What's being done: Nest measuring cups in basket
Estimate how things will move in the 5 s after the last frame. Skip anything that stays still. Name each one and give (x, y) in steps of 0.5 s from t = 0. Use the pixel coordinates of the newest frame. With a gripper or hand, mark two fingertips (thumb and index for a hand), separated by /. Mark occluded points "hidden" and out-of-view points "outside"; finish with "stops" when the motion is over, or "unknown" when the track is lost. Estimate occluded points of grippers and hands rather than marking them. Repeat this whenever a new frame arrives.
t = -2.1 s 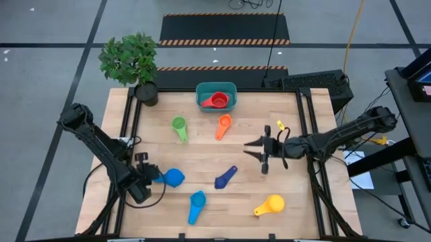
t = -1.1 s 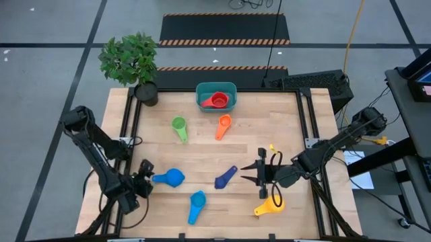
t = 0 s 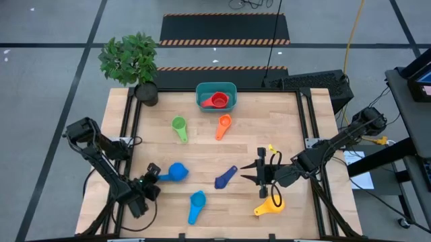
blue measuring cup: (175, 173) (185, 159) (195, 140) (205, 119) (215, 105) (220, 102) (221, 104) stops
robot's left gripper: (160, 177)/(160, 178) (171, 169)/(171, 169) (181, 155)/(181, 155) (192, 134)/(192, 134) (205, 118)/(205, 118) (208, 117)/(208, 117) (207, 118)/(207, 118) stops
robot's right gripper: (241, 174)/(241, 168) (240, 171)/(240, 165) (236, 146)/(236, 141) (233, 130)/(233, 125) (239, 107)/(241, 102) (241, 97)/(243, 92) (231, 95)/(231, 90) (233, 100)/(232, 95) (233, 100)/(232, 96) (231, 103)/(231, 99) (231, 103)/(230, 99)

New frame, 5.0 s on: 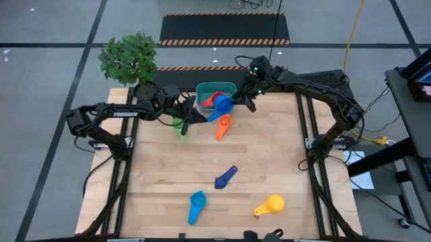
blue measuring cup: (222, 106) (222, 106) (222, 107) (220, 103) (222, 95) (215, 94) (219, 90) (218, 96) (219, 98) stops
robot's left gripper: (207, 121)/(207, 121) (207, 121)/(207, 121) (207, 122)/(207, 122) (208, 117)/(208, 120) (202, 95)/(205, 106) (192, 89)/(195, 98) (189, 91)/(192, 99) (189, 92)/(192, 101) (189, 93)/(192, 101) (189, 93)/(192, 102) (189, 90)/(192, 98)
robot's right gripper: (231, 103)/(230, 99) (231, 102)/(231, 98) (231, 101)/(231, 98) (230, 98)/(230, 98) (233, 90)/(233, 90) (224, 91)/(224, 91) (229, 87)/(229, 87) (229, 91)/(229, 91) (229, 91)/(230, 90) (229, 91)/(230, 90) (218, 97)/(221, 89)

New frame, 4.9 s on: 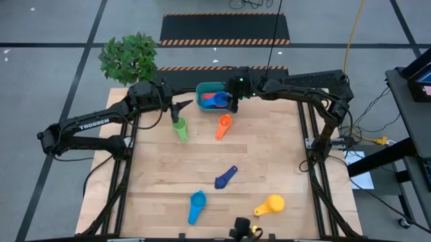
blue measuring cup: (218, 99) (218, 100) (218, 101) (223, 101) (226, 101) stops
red measuring cup: (218, 99) (218, 99) (218, 100) (223, 101) (225, 101) hidden hidden hidden hidden hidden (228, 101)
human hand: outside (227, 236)/(229, 225) (226, 233)/(229, 220) (227, 233)/(230, 217) (227, 234)/(231, 218) (228, 234)/(231, 219) (228, 233)/(231, 220) (229, 233)/(232, 219) (230, 233)/(234, 215) (233, 233)/(237, 216) (235, 234)/(240, 217)
robot's right gripper: (222, 97)/(224, 90) (211, 99)/(212, 90) (209, 103)/(211, 91) (213, 105)/(213, 93) (219, 109)/(218, 97) (217, 104)/(217, 92) (218, 104)/(220, 93) (217, 109)/(215, 100) (219, 110)/(218, 97) (218, 105)/(220, 92) (218, 106)/(220, 93)

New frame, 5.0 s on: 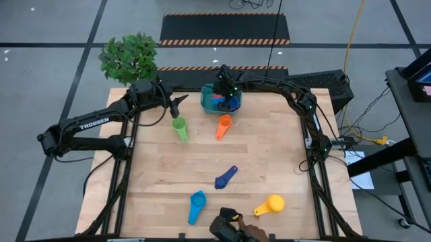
human hand: (235, 234)/(240, 217) (237, 233)/(242, 216) (235, 233)/(239, 219) (232, 235)/(235, 223) (229, 237)/(232, 226) (229, 239)/(233, 226) outside outside outside outside outside
robot's left gripper: (184, 86)/(188, 95) (184, 85)/(188, 94) (184, 86)/(188, 94) (184, 86)/(188, 94) (184, 86)/(188, 94) (185, 86)/(189, 95) (189, 96)/(191, 106) (194, 116)/(194, 127) (198, 134)/(198, 144) (204, 143)/(203, 154) (203, 148)/(202, 159)
robot's right gripper: (218, 106)/(220, 93) (220, 107)/(223, 95) (219, 103)/(220, 96) (217, 105)/(218, 99) (215, 107)/(215, 101) (215, 107)/(215, 97) (219, 116)/(220, 104) (236, 161)/(235, 147) (254, 189)/(254, 176) (254, 215)/(253, 203) (255, 216)/(254, 205)

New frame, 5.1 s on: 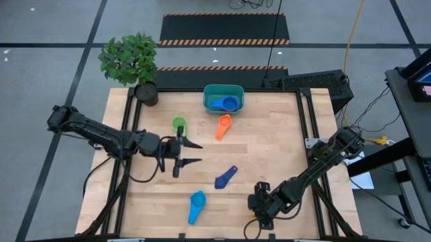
yellow measuring cup: hidden (271, 205) (271, 205) (267, 203) (262, 201) (259, 199) (259, 199) (259, 198) (256, 189) (253, 161) (244, 119)
robot's left gripper: (203, 148)/(202, 159) (217, 168)/(215, 179) (242, 203)/(237, 214) (251, 213)/(246, 222) (247, 206)/(242, 214) (242, 199)/(236, 204) (244, 198)/(238, 201) (244, 203)/(241, 204) (245, 199)/(244, 199) (245, 174)/(245, 174) (236, 124)/(236, 125)
robot's right gripper: (255, 215)/(255, 204) (262, 211)/(265, 200) (292, 220)/(295, 210) (289, 210)/(293, 202) (275, 208)/(279, 201) (270, 205)/(274, 198) (269, 207)/(272, 200) (268, 208)/(271, 202) (267, 205)/(270, 197) (269, 179)/(271, 171) (266, 143)/(272, 134)

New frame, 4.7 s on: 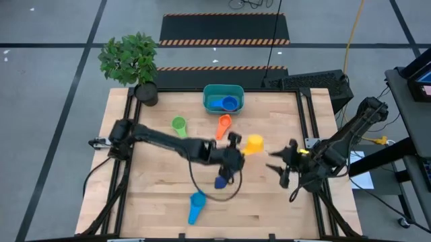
yellow measuring cup: (252, 145) (238, 101) (232, 89) (231, 93) (231, 96) (231, 99) (232, 93) (223, 92) (221, 96) (223, 99) (221, 102)
robot's left gripper: (244, 154)/(244, 154) (229, 111)/(229, 111) (218, 95)/(218, 96) (218, 98)/(218, 98) (220, 98)/(220, 98) (220, 101)/(220, 101) (220, 93)/(220, 93) (212, 91)/(212, 91) (214, 97)/(214, 97) (217, 100)/(217, 100) (214, 102)/(216, 103)
robot's right gripper: (267, 163)/(270, 154) (266, 138)/(271, 129) (256, 132)/(261, 123) (255, 131)/(260, 123) (254, 134)/(259, 125) stops

